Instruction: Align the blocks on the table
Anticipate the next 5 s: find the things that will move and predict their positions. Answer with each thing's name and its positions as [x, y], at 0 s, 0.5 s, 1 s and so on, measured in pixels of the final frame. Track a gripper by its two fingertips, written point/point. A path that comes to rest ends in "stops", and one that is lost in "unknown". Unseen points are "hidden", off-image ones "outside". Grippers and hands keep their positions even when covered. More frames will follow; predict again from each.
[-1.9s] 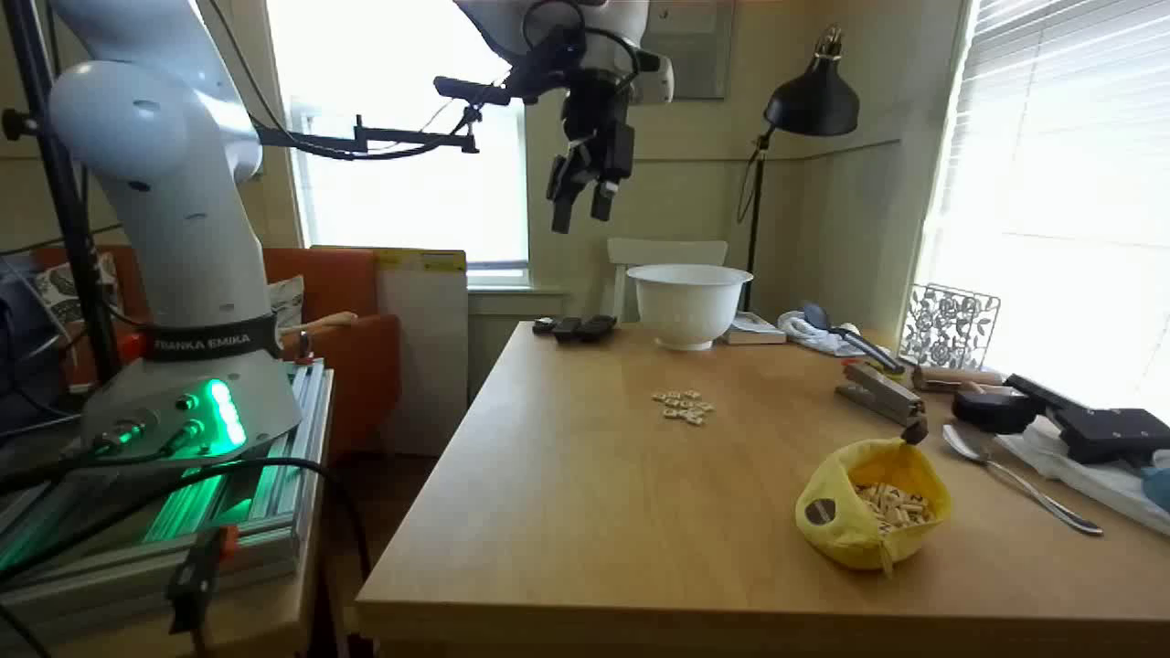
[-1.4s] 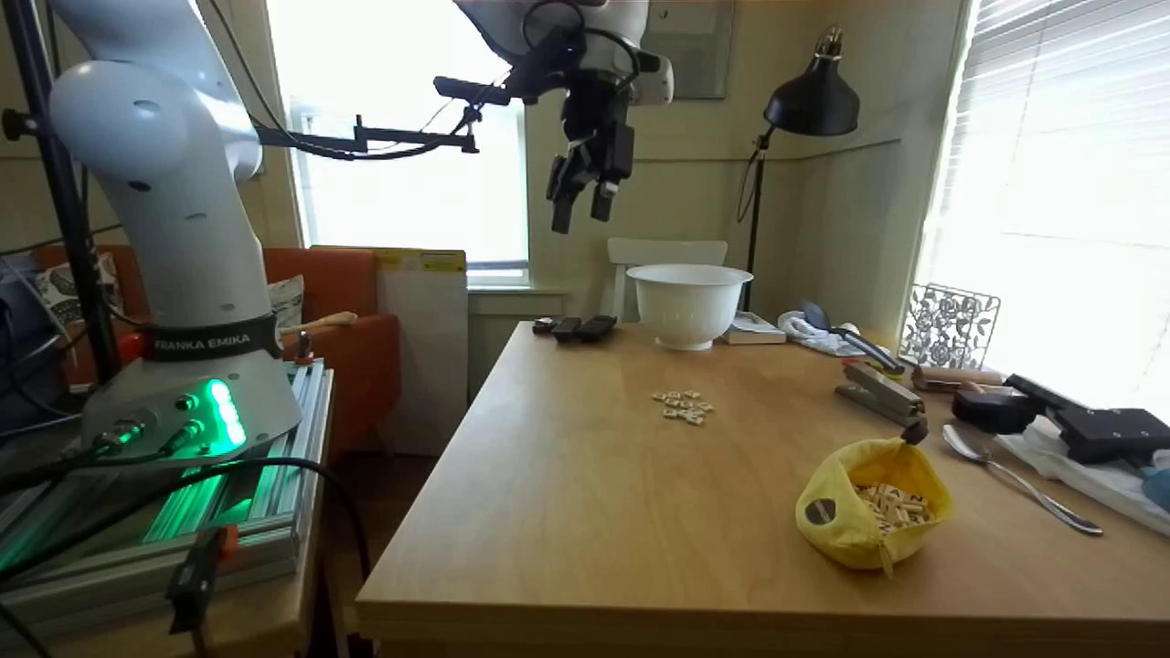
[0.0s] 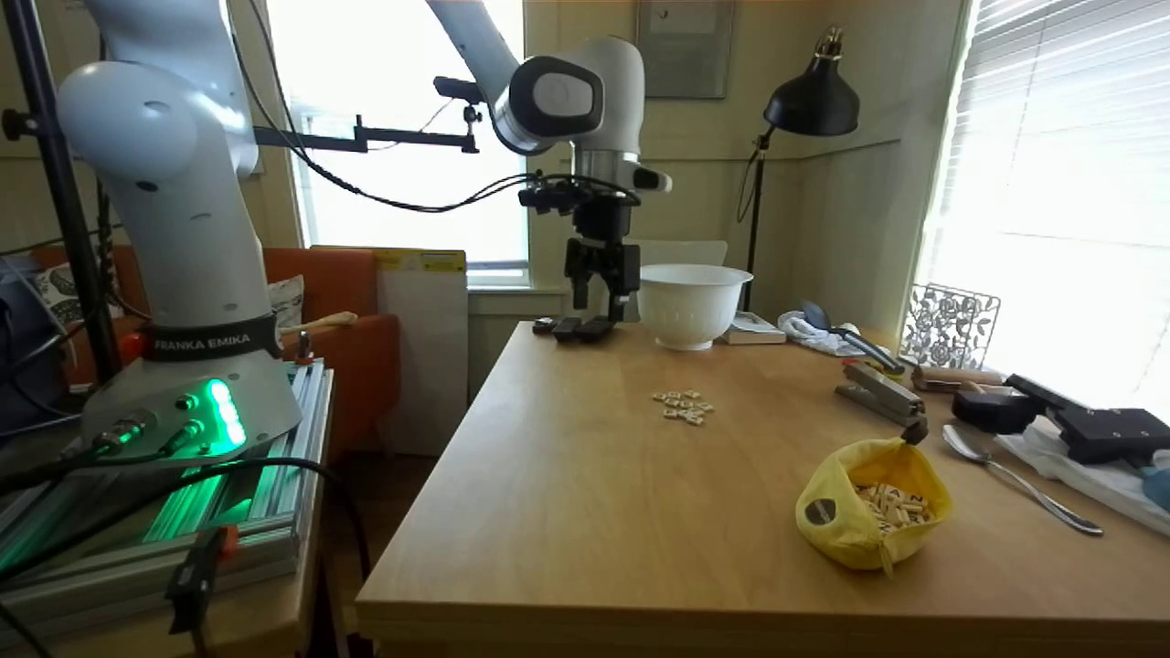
gripper: [616, 321]/[584, 310] [617, 321]/[585, 309] [628, 329]/[597, 316] [652, 359]/[619, 345] [669, 391]/[640, 378] [668, 400]/[658, 395] [668, 403]/[668, 403] stops

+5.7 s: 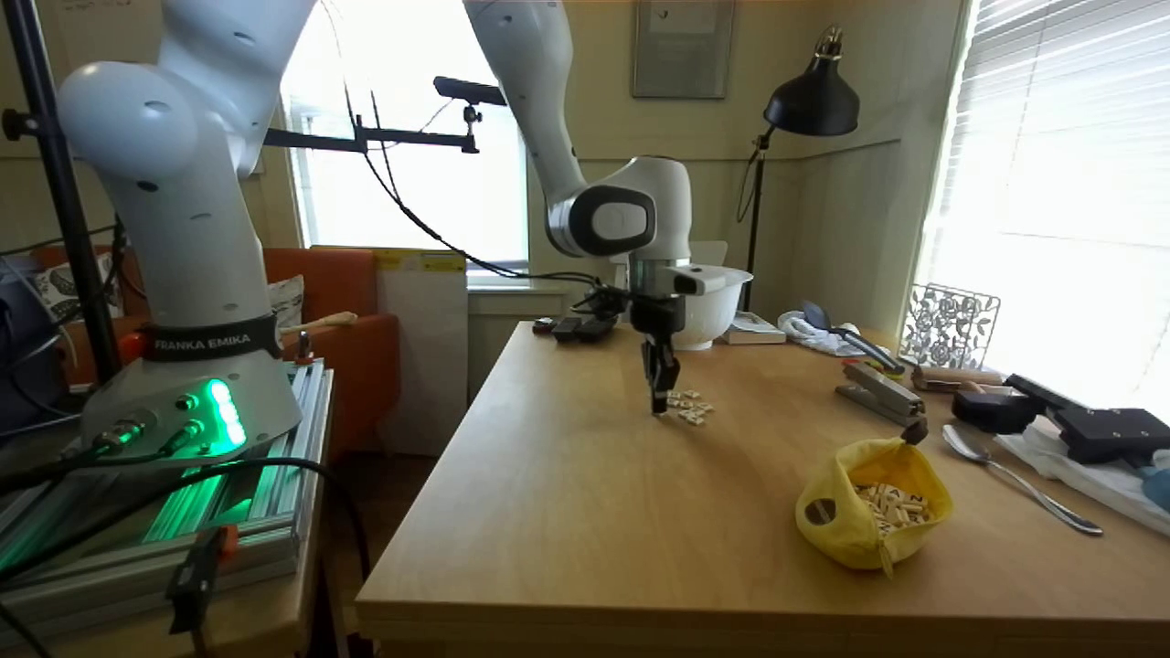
gripper: [660, 410]/[660, 410] [656, 409]/[656, 409] [654, 396]/[653, 396] [661, 383]/[661, 383] [674, 391]/[674, 391] [684, 406]/[684, 406] [689, 410]/[689, 410] [690, 411]/[690, 411] [682, 412]/[682, 412] [670, 413]/[669, 413] [667, 412]/[667, 412]

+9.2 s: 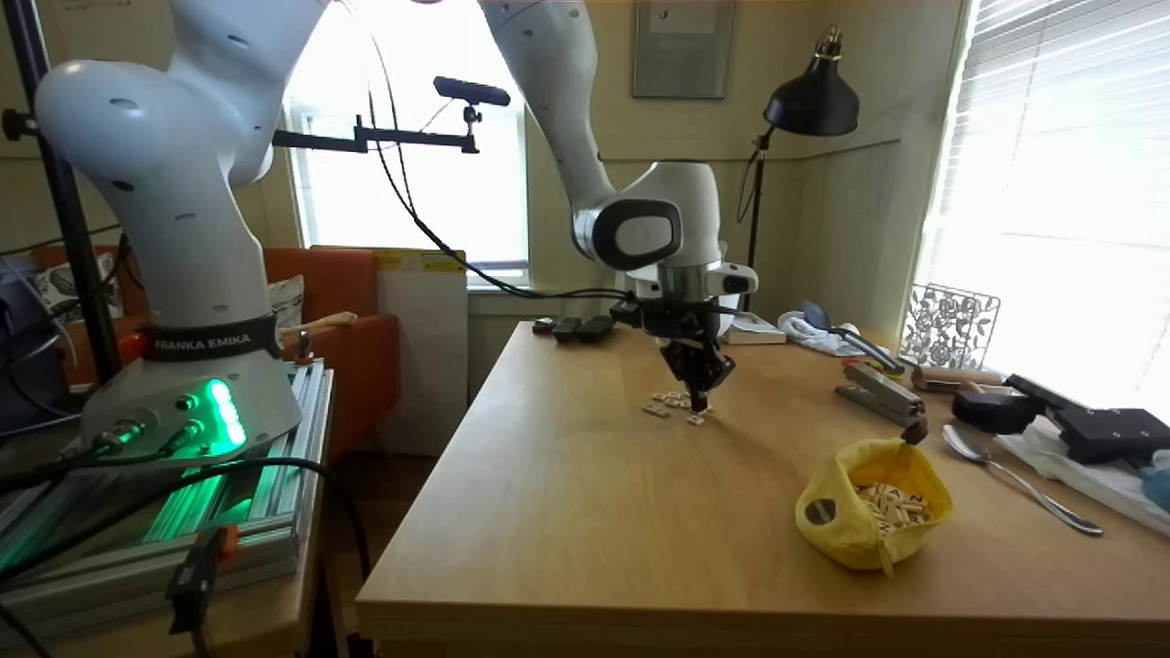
small cream letter tile: [698, 413] [696, 414] [692, 415] [684, 415] [679, 417] [676, 417] stops
gripper: [700, 408]/[700, 408] [699, 409]/[699, 408] [693, 411]/[693, 411] [685, 412]/[684, 412] [679, 412]/[679, 412] stops

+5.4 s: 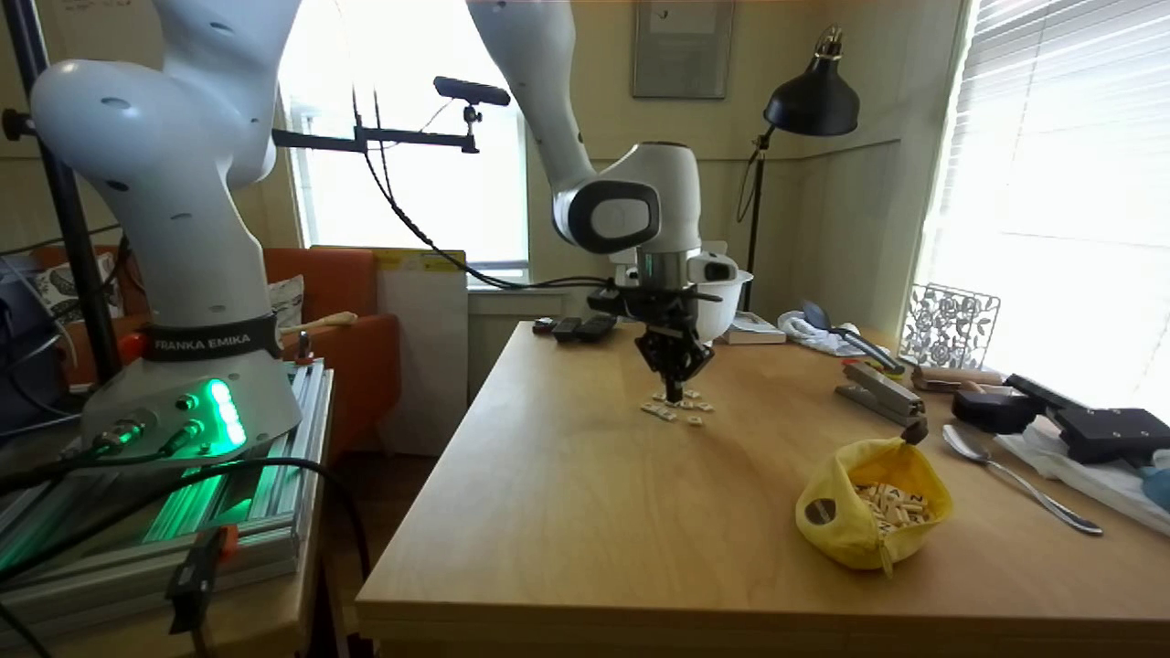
gripper: [676, 400]/[675, 399] [678, 381]/[676, 381] [677, 370]/[652, 362] [673, 356]/[632, 343] [662, 353]/[622, 340] [658, 354]/[630, 345] [677, 374]/[671, 372] [692, 401]/[691, 401] [698, 416]/[698, 416] [704, 418]/[703, 418] [698, 410]/[697, 410]

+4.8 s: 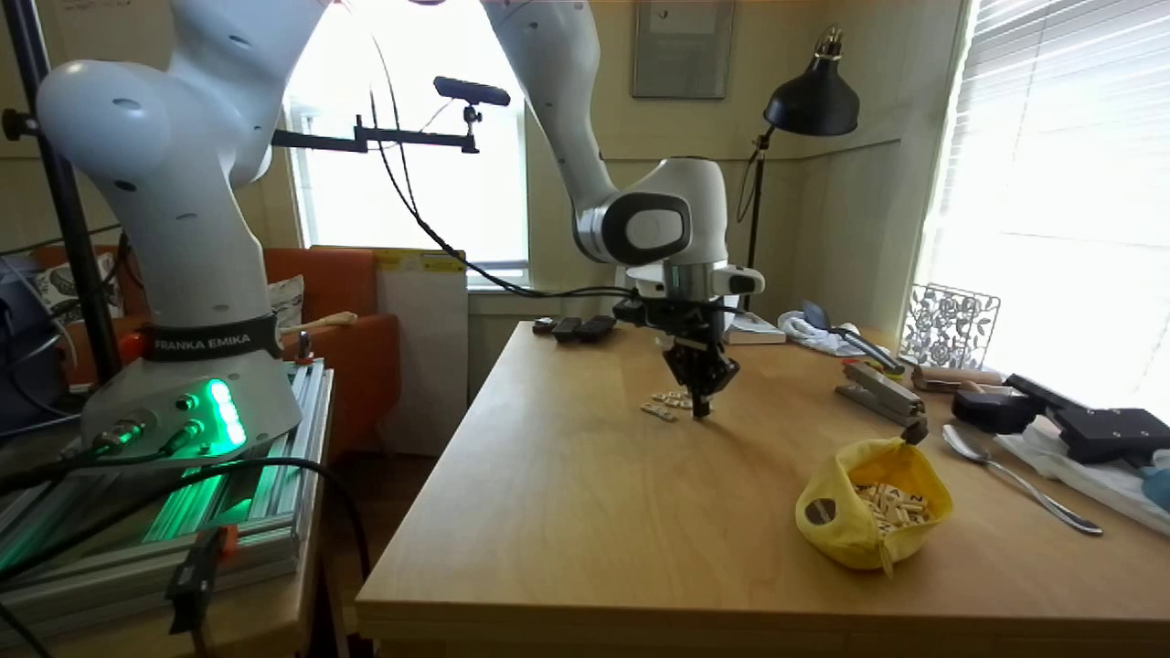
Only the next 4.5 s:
gripper: [702, 414]/[702, 414] [691, 404]/[691, 404] [684, 400]/[684, 399] [682, 398]/[682, 397] [677, 395]/[677, 395] [676, 389]/[676, 389] [665, 397]/[665, 397] stops

